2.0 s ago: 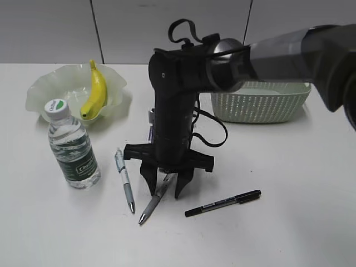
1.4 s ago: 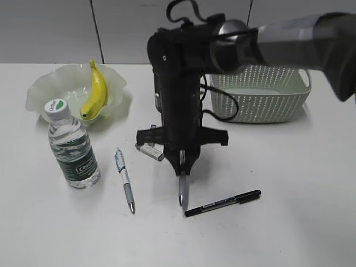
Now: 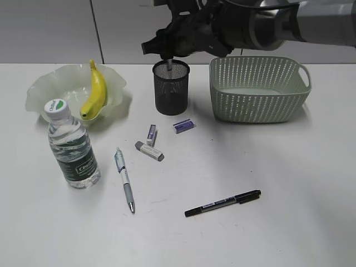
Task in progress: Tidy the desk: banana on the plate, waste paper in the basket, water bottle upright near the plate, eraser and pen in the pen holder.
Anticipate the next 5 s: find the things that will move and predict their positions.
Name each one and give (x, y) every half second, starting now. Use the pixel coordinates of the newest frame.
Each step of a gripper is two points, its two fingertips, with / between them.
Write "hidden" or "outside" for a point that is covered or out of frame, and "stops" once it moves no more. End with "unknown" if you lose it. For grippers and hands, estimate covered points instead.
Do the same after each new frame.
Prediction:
grey pen: (170, 71) (172, 75) (175, 78) (177, 81) (177, 81) (177, 81) hidden hidden hidden (177, 81) (177, 81)
robot's left gripper: outside outside outside outside outside (136, 115)/(147, 137) (208, 161)/(217, 188) (220, 179)/(230, 203) (225, 195)/(231, 212) (231, 196)/(231, 196) (220, 189)/(225, 207)
robot's right gripper: (160, 46)/(174, 43) (213, 32)/(237, 26) (309, 64)/(327, 57) outside outside stops

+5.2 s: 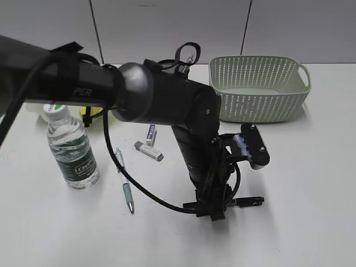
black marker pen: (224, 203) (231, 173) (199, 40) (167, 20) (172, 43) (171, 78) (171, 79) stops
robot's left gripper: (217, 193)/(221, 212) (224, 181)/(226, 185) (195, 47)/(198, 49) (167, 26)/(171, 27) (172, 46)/(175, 46) (164, 50)/(183, 51) outside/(197, 3) outside outside outside outside
robot's right gripper: outside outside outside outside outside outside outside outside outside outside (173, 89)/(185, 78)

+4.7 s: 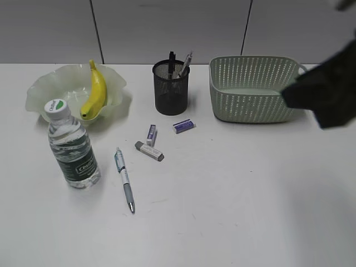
white and blue pen: (125, 180) (125, 180) (125, 180) (127, 172) (144, 112) (161, 51) (172, 16) (155, 33) (168, 46) (166, 75) (166, 78)
robot's right gripper: (293, 93)/(306, 82) (133, 118)/(149, 107) (110, 181)/(138, 165) (121, 198)/(141, 185) (139, 188)/(143, 185) (134, 93)/(139, 91) (172, 29)/(177, 28) (158, 48)/(162, 47) (169, 64)/(173, 63) (164, 58)/(181, 55) (213, 87)/(232, 79)

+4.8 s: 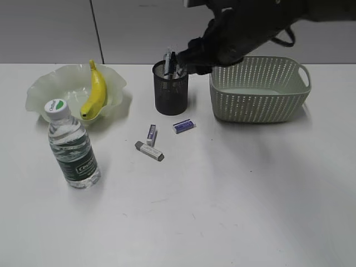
robot's left gripper: outside outside outside (55, 145)/(69, 145) (133, 127)/(148, 127) (170, 144)/(186, 142) (154, 132)/(176, 132) (138, 141)/(165, 138) (138, 131)/(161, 133) (145, 128)/(163, 131) (150, 136)/(155, 138)
robot's right gripper: (190, 66)/(209, 61) (284, 141)/(306, 128) outside outside outside stops

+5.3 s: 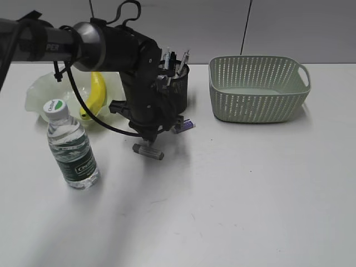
purple and white eraser: (150, 137) (158, 108) (174, 67) (174, 58) (171, 69) (173, 89) (174, 103) stops
robot's left gripper: (149, 137)/(153, 138) (155, 111)/(159, 111) (182, 53)/(186, 52) (171, 49)/(175, 48) (169, 63)/(175, 63) (159, 48)/(177, 50) outside outside outside stops
robot's right gripper: outside outside outside outside outside outside outside outside outside outside (320, 111)/(338, 92)

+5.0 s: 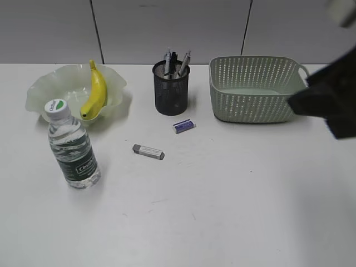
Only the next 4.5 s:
grey and white eraser: (148, 152) (148, 152) (148, 152) (148, 152) (150, 141) (156, 79) (161, 54) (164, 64) (167, 81) (170, 98)
robot's right gripper: (305, 104)/(322, 85) (166, 115)/(175, 98) (145, 142)/(153, 126) (141, 154)/(148, 139) (143, 149)/(146, 143) (143, 61)/(149, 57) (153, 35)/(160, 33) (157, 51)/(163, 49) (154, 59)/(166, 55) (169, 59)/(183, 54)

